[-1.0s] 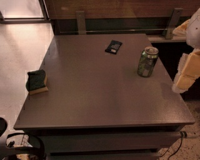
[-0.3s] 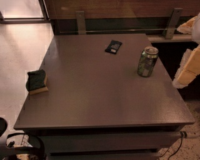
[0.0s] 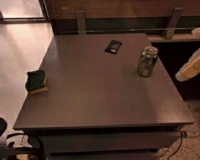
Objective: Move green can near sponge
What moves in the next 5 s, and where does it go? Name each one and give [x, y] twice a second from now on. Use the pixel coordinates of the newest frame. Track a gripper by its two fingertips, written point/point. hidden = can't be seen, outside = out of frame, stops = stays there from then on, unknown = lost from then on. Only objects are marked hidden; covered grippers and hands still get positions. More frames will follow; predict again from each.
robot gripper: [177, 77]/[192, 32] [168, 70]/[186, 34] [165, 68]/[184, 35] [160, 72]/[179, 43] [154, 75]/[173, 48] [148, 74]/[167, 49] [143, 71]/[160, 49] [140, 66]/[153, 50] [140, 61]/[148, 52] [140, 61]/[146, 52] [140, 60]/[146, 52]

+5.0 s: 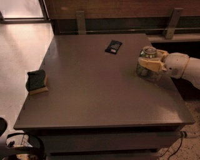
green can: [146, 61] [139, 54] [127, 53] [110, 56] [97, 56] [90, 56] [80, 60] [68, 67] [56, 75] [56, 81] [56, 83]
robot gripper: [140, 60]/[146, 52] [132, 54]/[138, 45] [119, 53]/[125, 43] [102, 56]/[108, 44] [88, 57]/[94, 45] [81, 57]/[87, 44] [71, 61]/[77, 48] [58, 68]/[64, 55] [46, 78]/[52, 64] [46, 84]/[52, 70] [46, 86]/[52, 72]

